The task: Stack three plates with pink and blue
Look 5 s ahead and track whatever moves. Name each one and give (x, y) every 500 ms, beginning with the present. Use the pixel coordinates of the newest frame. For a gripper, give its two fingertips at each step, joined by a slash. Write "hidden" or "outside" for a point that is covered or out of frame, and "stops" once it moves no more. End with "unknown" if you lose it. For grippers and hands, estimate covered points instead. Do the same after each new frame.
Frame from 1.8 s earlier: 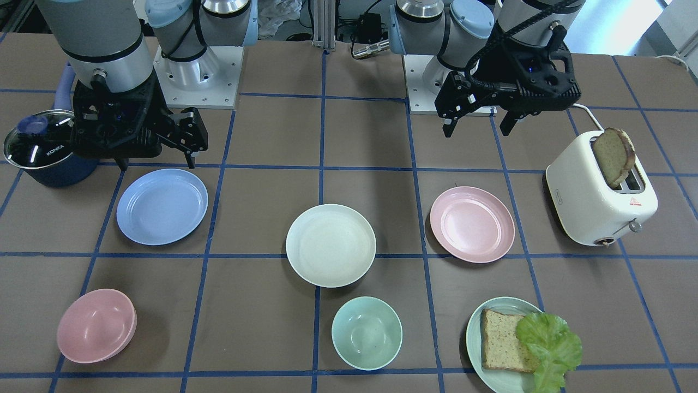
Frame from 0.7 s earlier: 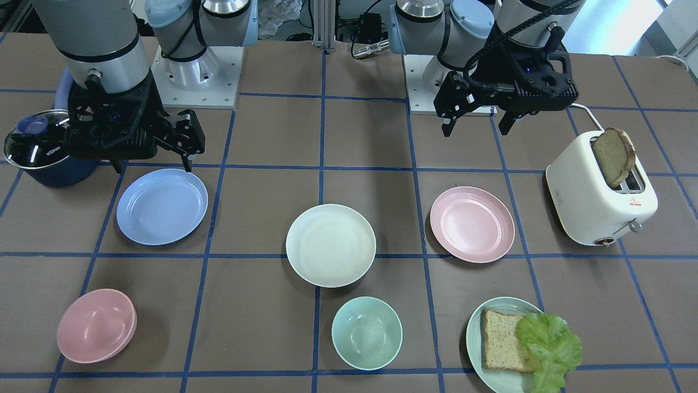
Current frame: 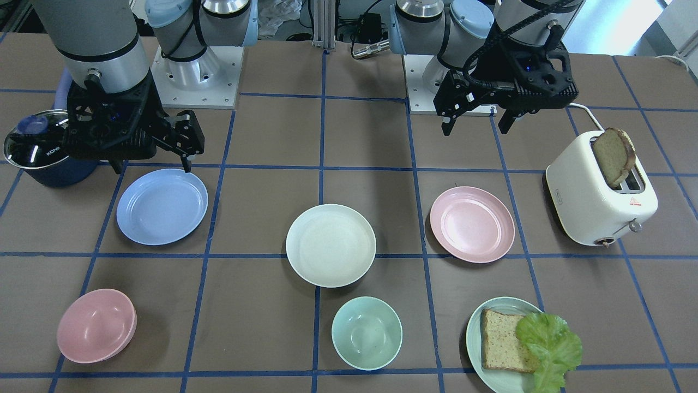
pink plate: (472, 224) (472, 224) (472, 224) (472, 224) (472, 224) (472, 224) (460, 224) (444, 224) (425, 225) (399, 228) (375, 232)
robot's left gripper: (499, 130)/(447, 132) (497, 134)/(446, 136) (481, 159)/(435, 161) (459, 196)/(419, 197) (446, 213)/(411, 213) (436, 218)/(415, 218) (429, 219)/(426, 219) (417, 216)/(415, 216) (385, 217)/(383, 217) (343, 225)/(341, 225) (311, 236)/(309, 236)

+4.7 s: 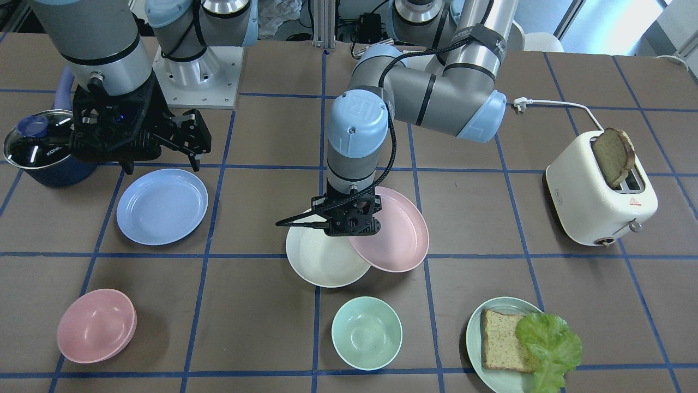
pink plate: (387, 229) (365, 234) (343, 240) (333, 242) stops
robot's left gripper: (329, 232)/(327, 232) (301, 234)/(299, 234) (298, 233)/(293, 233) (313, 231)/(279, 235) (360, 230)/(311, 234) (457, 189)/(403, 194) (511, 159)/(457, 164) (508, 148)/(455, 154) (495, 142)/(444, 145) (496, 141)/(445, 139) (498, 135)/(446, 132)
robot's right gripper: (195, 166)/(134, 169) (195, 166)/(134, 169) (185, 169)/(125, 171) (138, 177)/(82, 177) (110, 184)/(57, 184) (115, 204)/(66, 203) (124, 205)/(81, 205) (124, 206)/(89, 208) (125, 209)/(98, 211) (127, 211)/(103, 213) (128, 212)/(108, 214)

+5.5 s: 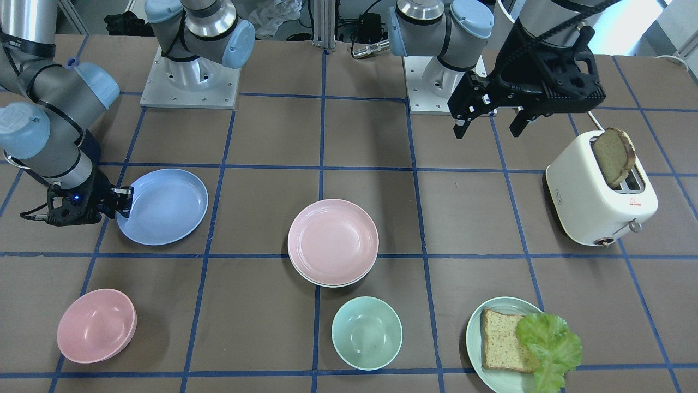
blue plate: (162, 206) (159, 207) (155, 208) (152, 210) (175, 215) (199, 221) (223, 228) (256, 235) (287, 240) (317, 244) (325, 245)
robot's right gripper: (127, 214)/(114, 215) (122, 214)/(118, 215) (111, 212)/(109, 212) (105, 209)/(103, 209) (110, 206)/(109, 207) (141, 211)/(139, 211) (174, 216)/(172, 216) (218, 224)/(217, 224) (255, 232)/(253, 231) (274, 229)/(272, 228) (286, 226)/(284, 226)

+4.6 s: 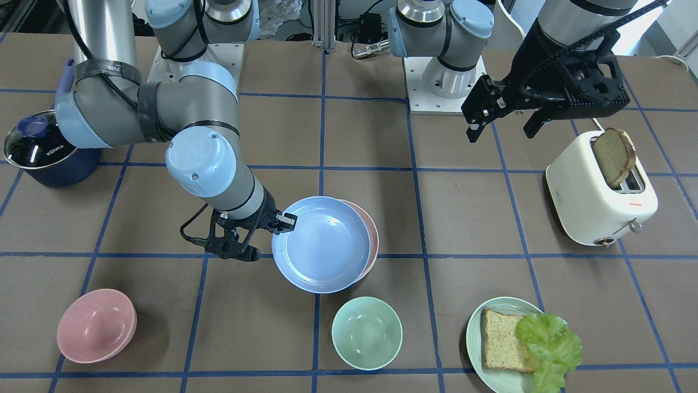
robot's right gripper: (277, 228)/(275, 228) (287, 226)/(285, 226) (288, 230)/(286, 230) (289, 231)/(287, 230) (291, 229)/(289, 229) (294, 228)/(293, 227) (297, 231)/(286, 228) (295, 242)/(267, 236) (277, 250)/(238, 243) (248, 232)/(201, 224) (218, 190)/(168, 183)

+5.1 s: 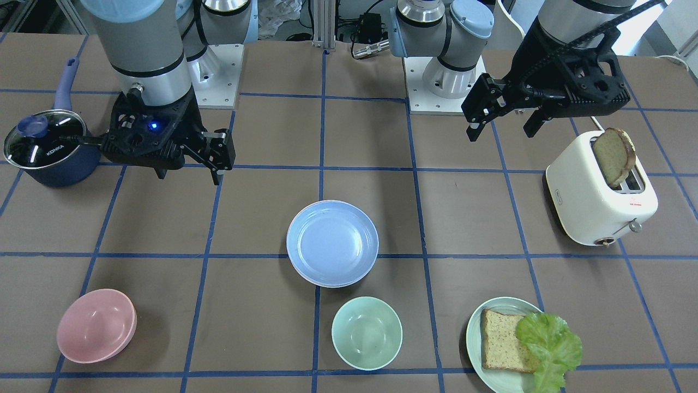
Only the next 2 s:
robot's right gripper: (216, 181)/(166, 175) (227, 159)/(175, 158) (232, 150)/(178, 152) stops

